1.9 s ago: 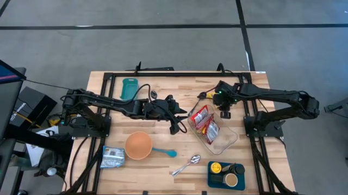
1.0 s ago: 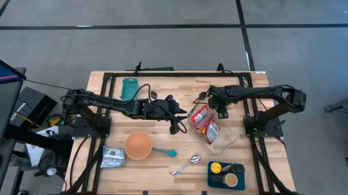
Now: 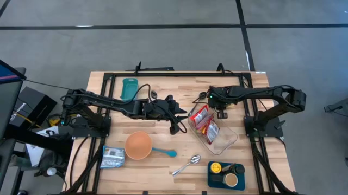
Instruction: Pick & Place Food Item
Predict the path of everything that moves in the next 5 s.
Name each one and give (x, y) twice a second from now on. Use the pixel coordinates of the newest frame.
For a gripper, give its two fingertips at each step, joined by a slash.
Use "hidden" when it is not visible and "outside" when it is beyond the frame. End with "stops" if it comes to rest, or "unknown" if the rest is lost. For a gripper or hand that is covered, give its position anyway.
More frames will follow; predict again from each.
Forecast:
yellow and silver snack bag: (221, 99) (220, 99) (220, 98) (217, 97) (219, 94) (219, 103) (222, 110) (226, 115) (230, 121) stops
robot's right gripper: (217, 105)/(217, 105) (216, 105)/(216, 105) (215, 100)/(215, 100) (216, 93)/(216, 93) (220, 89)/(220, 89) (222, 96)/(222, 96) (230, 113)/(230, 113) (231, 117)/(231, 117) stops

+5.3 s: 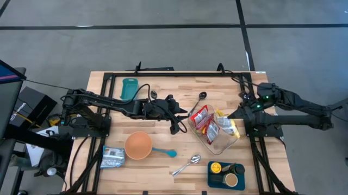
yellow and silver snack bag: (227, 124) (225, 128) (221, 129) (219, 131) (219, 133) stops
robot's right gripper: (227, 118)/(227, 118) (225, 123)/(225, 123) (220, 124)/(220, 124) (221, 124)/(221, 124) (219, 128)/(219, 128) (218, 128)/(218, 128) (217, 127)/(218, 127) (214, 129)/(216, 127) (211, 131)/(212, 128) (209, 140)/(209, 138) (210, 144)/(210, 144)

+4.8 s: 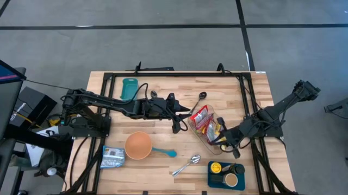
robot's left gripper: (190, 110)/(191, 114) (192, 109)/(193, 113) (186, 110)/(187, 114) (162, 94)/(165, 95) (158, 90)/(158, 90) (173, 105)/(173, 105) (174, 84)/(174, 84) (159, 64)/(159, 64) (156, 66)/(156, 66) (151, 88)/(151, 88) (155, 89)/(155, 89)

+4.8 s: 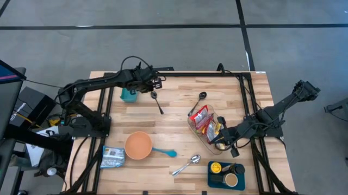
robot's left gripper: (152, 88)/(152, 88) (159, 91)/(159, 91) (159, 97)/(159, 97) (157, 100)/(157, 100) (157, 100)/(158, 100) (155, 100)/(159, 99) (155, 100)/(159, 99) (155, 103)/(159, 102) (155, 103)/(156, 103) stops

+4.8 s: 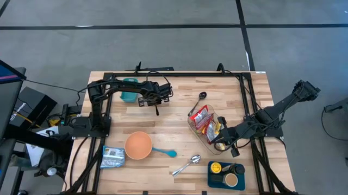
dark metal spoon: (156, 102) (155, 102) (155, 102) (155, 102) (155, 102) (156, 101) (157, 94) (149, 86) (136, 78) (131, 77) (131, 81)
robot's left gripper: (154, 104)/(156, 103) (154, 103)/(155, 103) (154, 103)/(155, 103) (154, 103)/(155, 103) (155, 103)/(155, 103) (155, 101)/(156, 101) (158, 94)/(158, 94) (152, 86)/(152, 86) (132, 77)/(133, 77) (130, 74)/(130, 74) (129, 80)/(129, 80)

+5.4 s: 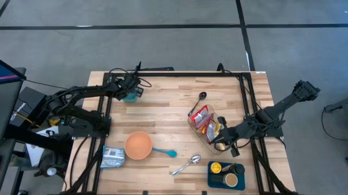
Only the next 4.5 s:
robot's left gripper: (131, 84)/(131, 84) (130, 86)/(131, 86) (130, 86)/(131, 86) (133, 87)/(134, 88) (146, 86)/(146, 87) (149, 87)/(149, 87) (156, 113)/(156, 113) (154, 135)/(154, 136) (158, 126)/(158, 126) (175, 132)/(175, 132)

